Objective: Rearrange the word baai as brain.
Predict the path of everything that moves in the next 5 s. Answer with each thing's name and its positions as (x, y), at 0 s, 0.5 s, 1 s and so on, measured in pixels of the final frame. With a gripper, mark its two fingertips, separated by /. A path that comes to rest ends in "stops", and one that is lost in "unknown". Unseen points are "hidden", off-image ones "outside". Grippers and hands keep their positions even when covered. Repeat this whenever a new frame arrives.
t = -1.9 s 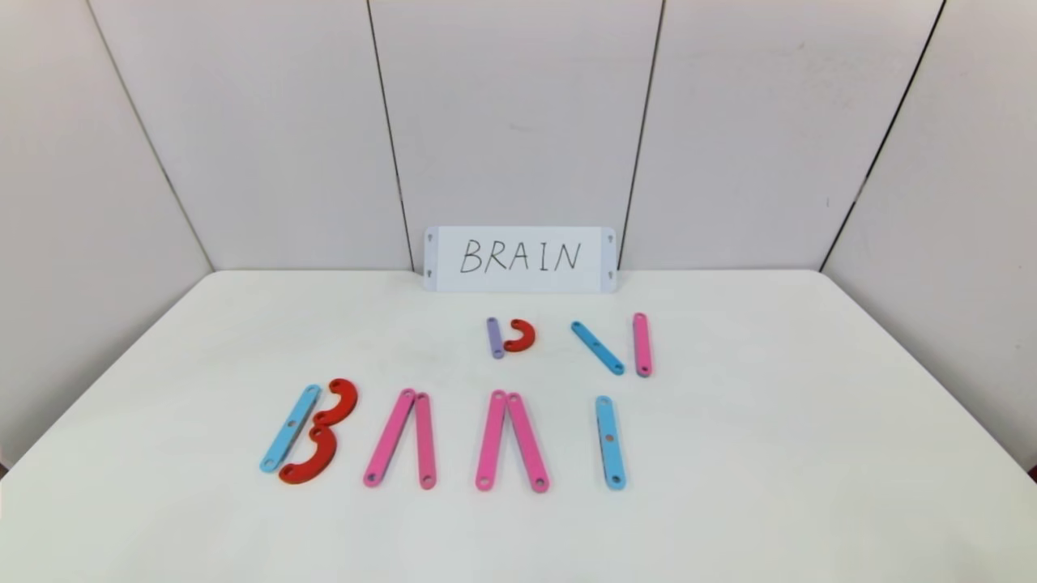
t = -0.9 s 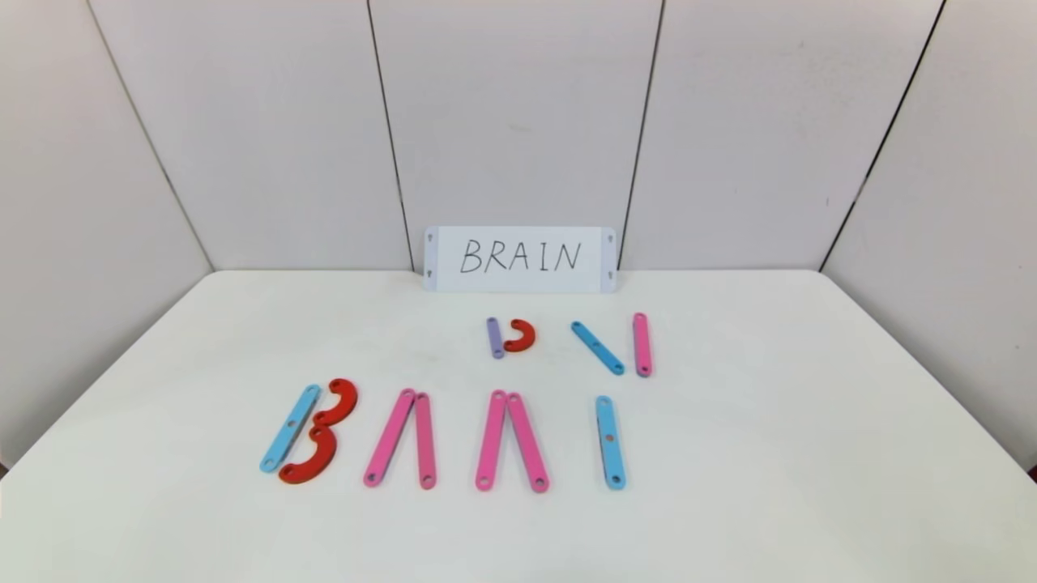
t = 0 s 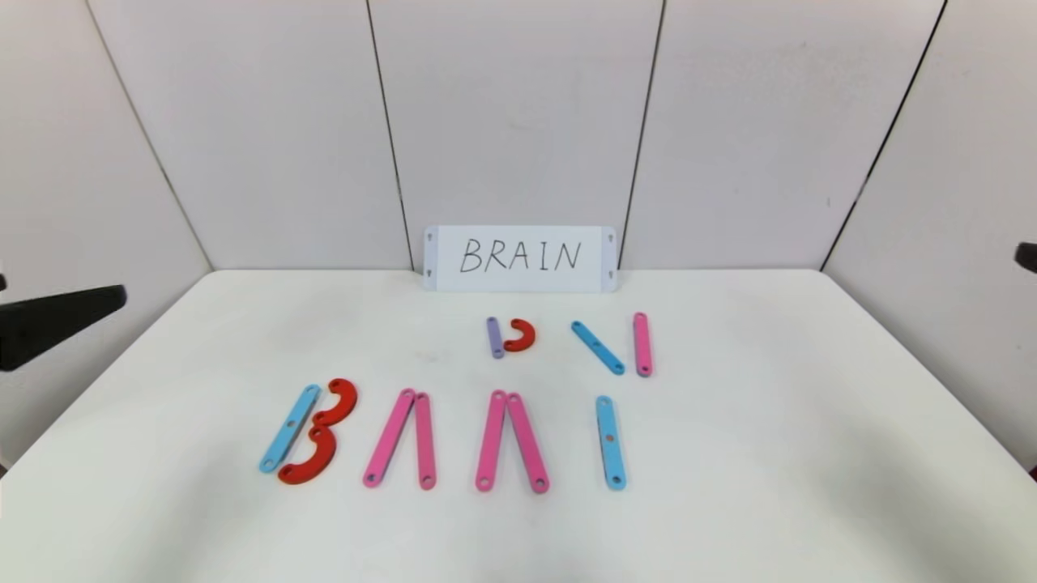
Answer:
long pink stick: (389, 437) (389, 437) (389, 437) (389, 437) (389, 437) (389, 437) (389, 437) (375, 439) (374, 436) (382, 397) (376, 321)
robot's left gripper: (15, 290)/(126, 296) (180, 307)/(260, 323) (280, 363)/(346, 392) (321, 400)/(382, 435) (334, 412)/(392, 445) (340, 413)/(398, 447) (349, 416)/(402, 447) (371, 429)/(385, 437) (374, 428)/(383, 433) (381, 389)/(390, 392) (372, 309)/(382, 310)
robot's right gripper: (1035, 246)/outside (830, 250)/(908, 241) (751, 295)/(816, 285) (730, 314)/(794, 302) (727, 318)/(790, 306) (726, 319)/(789, 307) (726, 323)/(788, 310) stops

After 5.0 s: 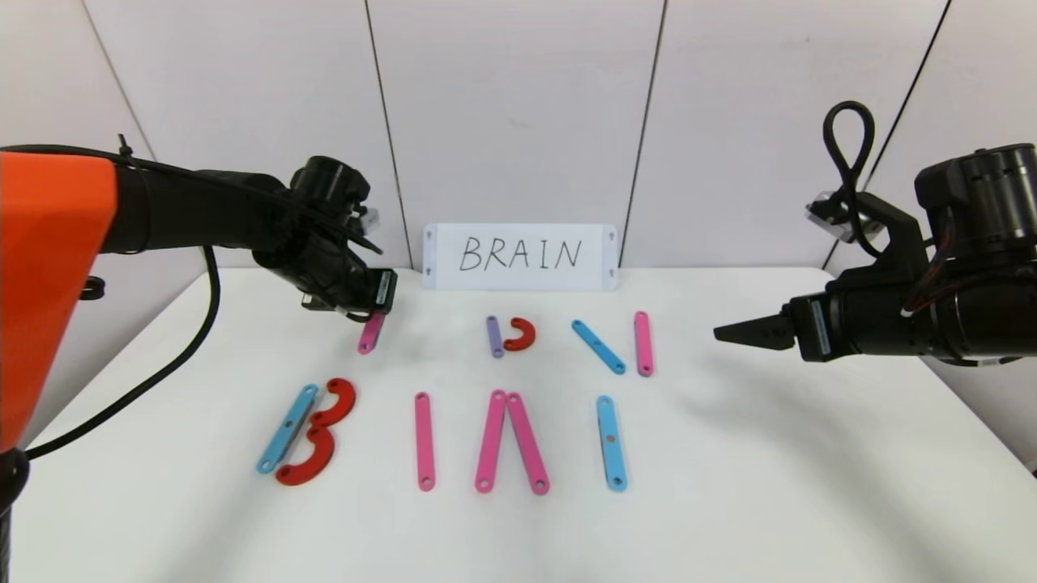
robot's left gripper: (372, 309)/(382, 310) (362, 310)/(371, 310) (363, 321)/(378, 322) (344, 317)/(395, 320) (334, 312)/(397, 316) (342, 359)/(415, 362) (361, 416)/(442, 418) (371, 428)/(449, 425) (370, 431)/(445, 430) (394, 432)/(423, 431) (404, 430)/(415, 429)
robot's right gripper: (727, 329)/(790, 315) (726, 331)/(789, 317) (726, 332)/(788, 319) (726, 334)/(788, 321) (732, 323)/(794, 312) (734, 308)/(794, 301) stops

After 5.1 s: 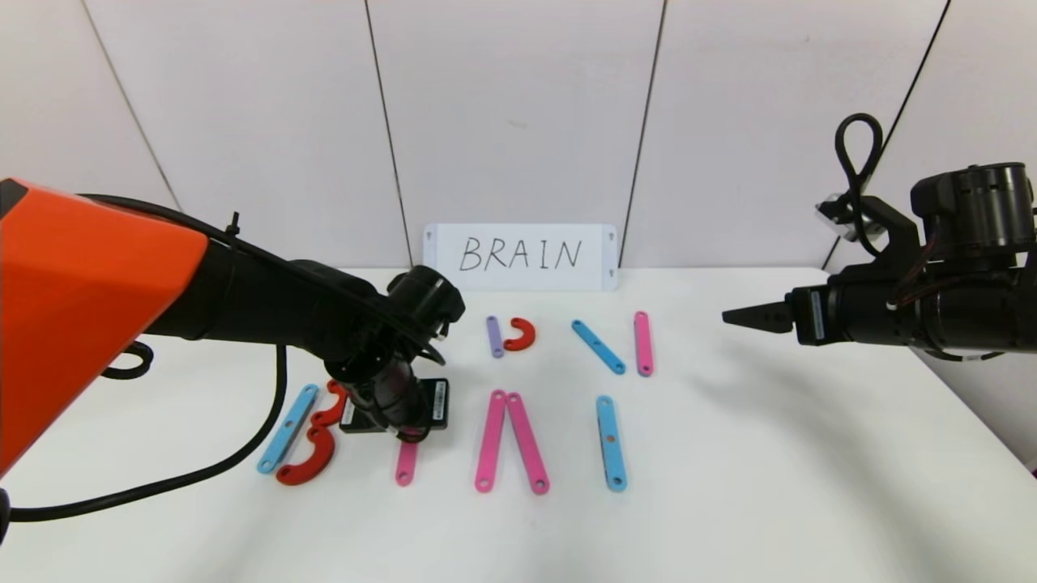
long pink stick: (412, 436) (439, 375) (482, 341) (524, 335) (546, 342) (553, 342) (553, 342) (565, 343) (577, 348) stops
robot's left gripper: (405, 425)/(416, 425) (433, 353)/(443, 352) (478, 324)/(488, 323) (525, 317)/(534, 316) (542, 329)/(550, 329) (548, 330)/(557, 330) (548, 336)/(557, 336) (540, 336)/(568, 336) (525, 336)/(584, 336) stops
robot's right gripper: (735, 314)/(796, 307) (740, 312)/(801, 305) (746, 309)/(808, 301) (752, 304)/(815, 296) stops

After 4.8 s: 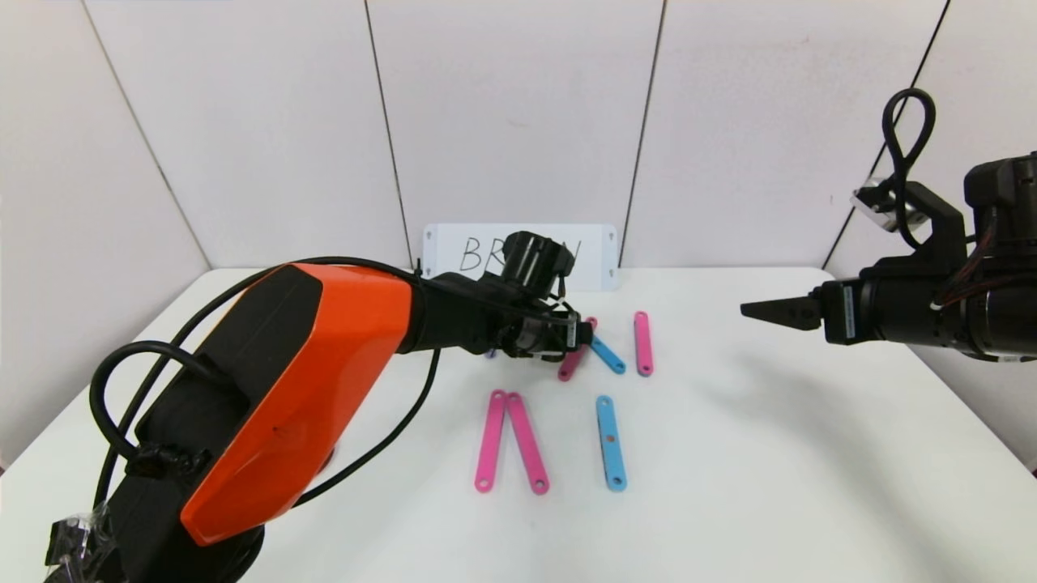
robot's left gripper: (526, 332)/(586, 335) (524, 331)/(583, 342) (525, 331)/(583, 346) (517, 328)/(575, 343) (511, 326)/(568, 342) (509, 323)/(566, 338) (491, 303)/(550, 315) (413, 302)/(475, 310) (342, 304)/(404, 305) (321, 324)/(381, 322) (328, 325)/(386, 323)

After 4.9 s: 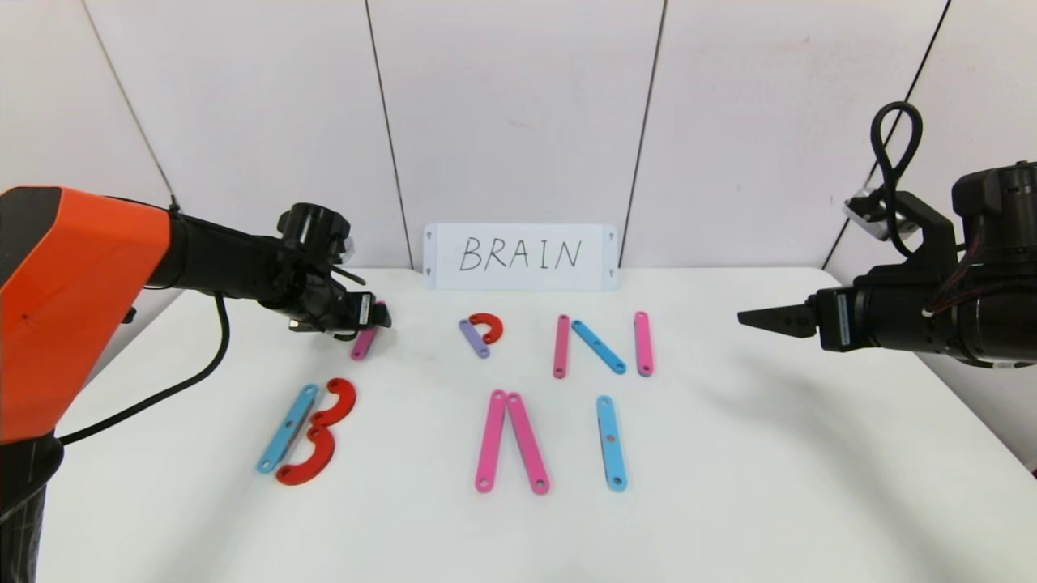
long pink stick: (368, 330) (364, 332) (360, 333) (362, 354) (364, 377) (367, 400) (378, 420) (382, 432) stops
robot's left gripper: (327, 324)/(386, 323) (344, 328)/(376, 328) (358, 330)/(367, 330) (363, 323)/(372, 323) (361, 357)/(372, 357) (366, 399)/(377, 399) (376, 421)/(388, 421) (379, 427)/(390, 427) (375, 429)/(395, 429) (353, 428)/(421, 428) (364, 401)/(438, 399)

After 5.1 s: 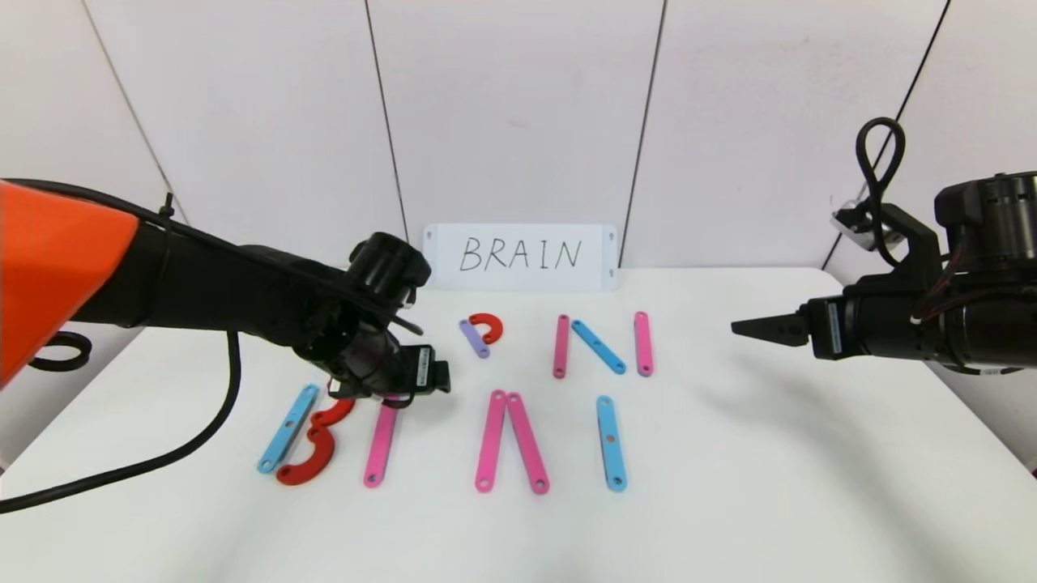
robot's left gripper: (370, 383)/(443, 380) (388, 332)/(455, 328) (426, 327)/(489, 325) (454, 321)/(514, 326) (475, 321)/(534, 327) (482, 325)/(540, 332) (483, 326)/(530, 332) (499, 332)/(508, 333) (498, 331)/(507, 332) (489, 322)/(498, 324) (465, 339)/(475, 343)

